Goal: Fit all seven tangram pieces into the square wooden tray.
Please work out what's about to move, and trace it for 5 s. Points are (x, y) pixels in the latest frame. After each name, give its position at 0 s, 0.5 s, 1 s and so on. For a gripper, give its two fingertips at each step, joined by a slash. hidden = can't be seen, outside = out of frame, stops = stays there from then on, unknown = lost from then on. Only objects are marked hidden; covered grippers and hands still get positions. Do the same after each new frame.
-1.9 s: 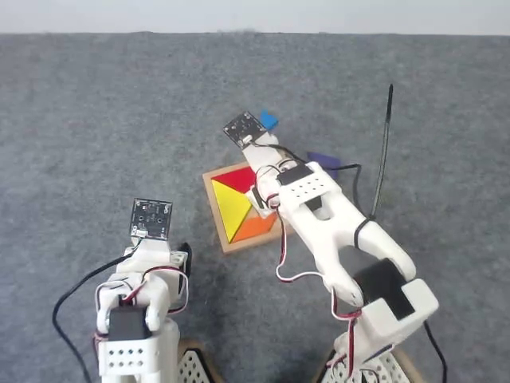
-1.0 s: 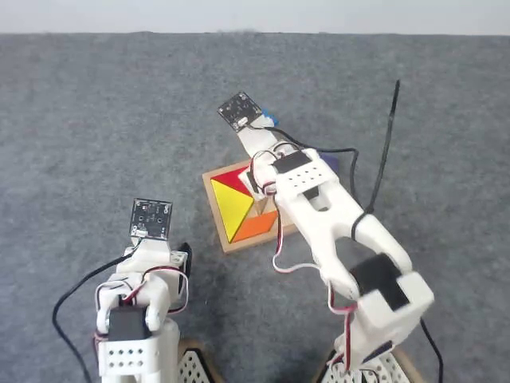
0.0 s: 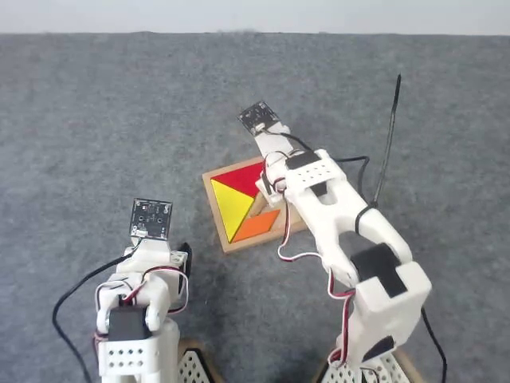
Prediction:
orange parallelogram: (255, 227) (255, 227) (255, 227) (253, 229) (249, 233) (249, 233) (249, 233) (244, 235) stops
small tan triangle: (259, 203) (258, 202) (257, 204) (256, 207) (257, 214) (257, 214) (256, 215) (250, 218) stops
right gripper: (275, 195)/(286, 188) (273, 187)/(284, 181) (270, 192)/(281, 185) (270, 200)/(281, 193) (275, 206)/(285, 200) (274, 207)/(285, 201) (267, 210)/(277, 203) (252, 206)/(262, 198) (258, 208)/(268, 200) (259, 217)/(268, 209) (265, 212)/(276, 205)

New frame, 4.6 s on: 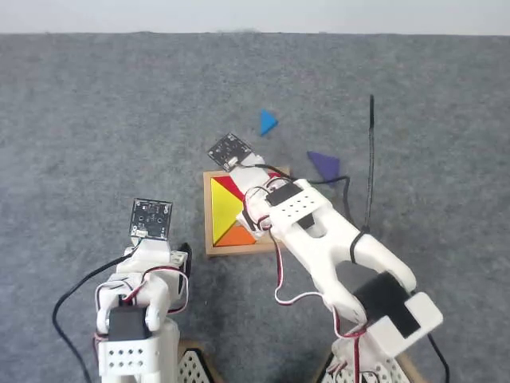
small tan triangle: (249, 219) (252, 218) (254, 217) (263, 212) (270, 207) (269, 206) (270, 202) (274, 197) (278, 194) stops
right gripper: (258, 219)/(268, 211) (267, 210)/(278, 204) (276, 200)/(288, 196) (273, 201)/(286, 202) (267, 201)/(281, 202) (266, 204)/(279, 205) (266, 203)/(279, 204) (270, 197)/(283, 200) (273, 194)/(286, 199) stops

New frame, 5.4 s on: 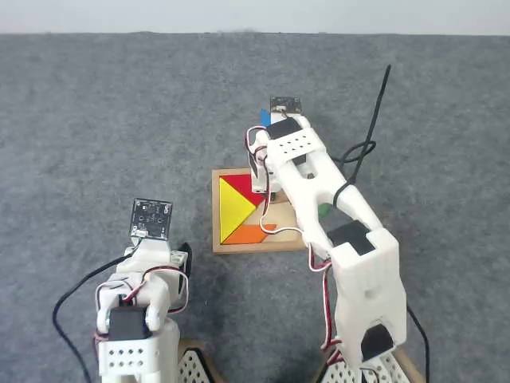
small tan triangle: (280, 197) (270, 208) (261, 216) (261, 216) (266, 217) (279, 213) stops
right gripper: (273, 199)/(288, 199) (264, 211)/(281, 209) (256, 219)/(275, 215) (256, 207)/(269, 207) (262, 209)/(274, 209) (279, 199)/(292, 199) (276, 213)/(288, 212) (272, 203)/(286, 205) (272, 205)/(287, 209) (272, 207)/(288, 213) (273, 209)/(289, 217)

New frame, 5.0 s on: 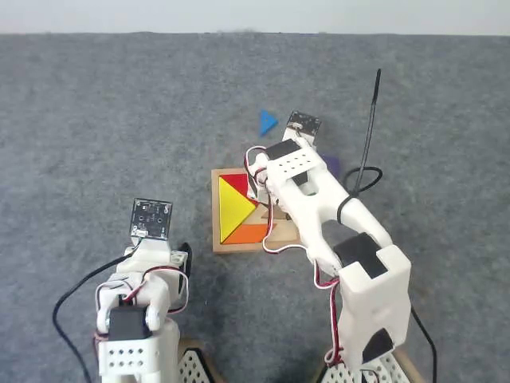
square wooden tray: (257, 210) (257, 210) (257, 210) (257, 210) (257, 210) (257, 210) (259, 210) (263, 210) (266, 210) stops
large yellow triangle: (233, 209) (233, 209) (233, 209) (233, 209) (233, 209) (233, 209) (235, 208) (238, 209) (241, 210) stops
orange parallelogram: (249, 234) (249, 234) (249, 234) (249, 234) (249, 234) (251, 234) (255, 234) (259, 234) (264, 234) stops
small tan triangle: (277, 213) (268, 212) (266, 213) (266, 213) (267, 213) (272, 213) (277, 213) (280, 214) (283, 215) stops
right gripper: (273, 209)/(289, 217) (271, 202)/(285, 206) (266, 204)/(282, 207) (262, 205)/(281, 207) (258, 204)/(279, 205) (266, 209)/(291, 209) (273, 213)/(300, 212) (273, 212)/(301, 211) (274, 211)/(302, 211) (275, 212)/(303, 212) (274, 217)/(304, 215)

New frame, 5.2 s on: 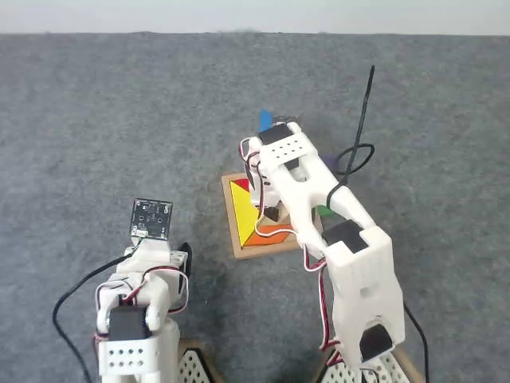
small tan triangle: (288, 216) (288, 216) (286, 216) (285, 216) (284, 216) (281, 213) (277, 207) (274, 207) stops
right gripper: (274, 219)/(305, 217) (275, 218)/(306, 216) (276, 214)/(310, 211) (276, 215)/(313, 211) (274, 217)/(313, 214) (271, 216)/(307, 214) (267, 203)/(301, 202) (260, 190)/(293, 186) (263, 182)/(288, 174) (271, 189)/(291, 182) (280, 199)/(296, 193)

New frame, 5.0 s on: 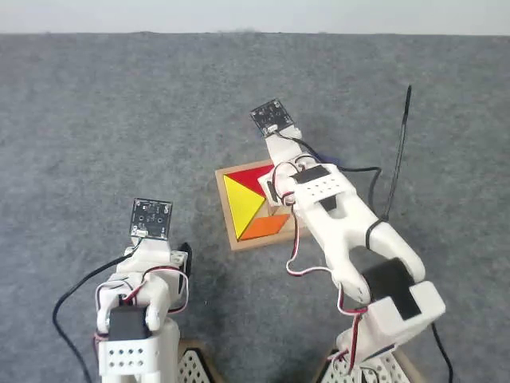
orange parallelogram: (264, 227) (258, 229) (253, 231) stops
small tan triangle: (273, 207) (267, 211) (261, 215) stops
green square: hidden hidden hidden hidden hidden (328, 204) hidden hidden hidden hidden (277, 202)
right gripper: (280, 199)/(296, 193) (274, 203)/(290, 196) (268, 207)/(284, 198) (278, 208)/(296, 199) (299, 209)/(321, 199) (320, 209)/(345, 198) (299, 203)/(324, 191) (279, 197)/(303, 184) (272, 207)/(293, 191) (269, 203)/(291, 185) (271, 191)/(294, 171)

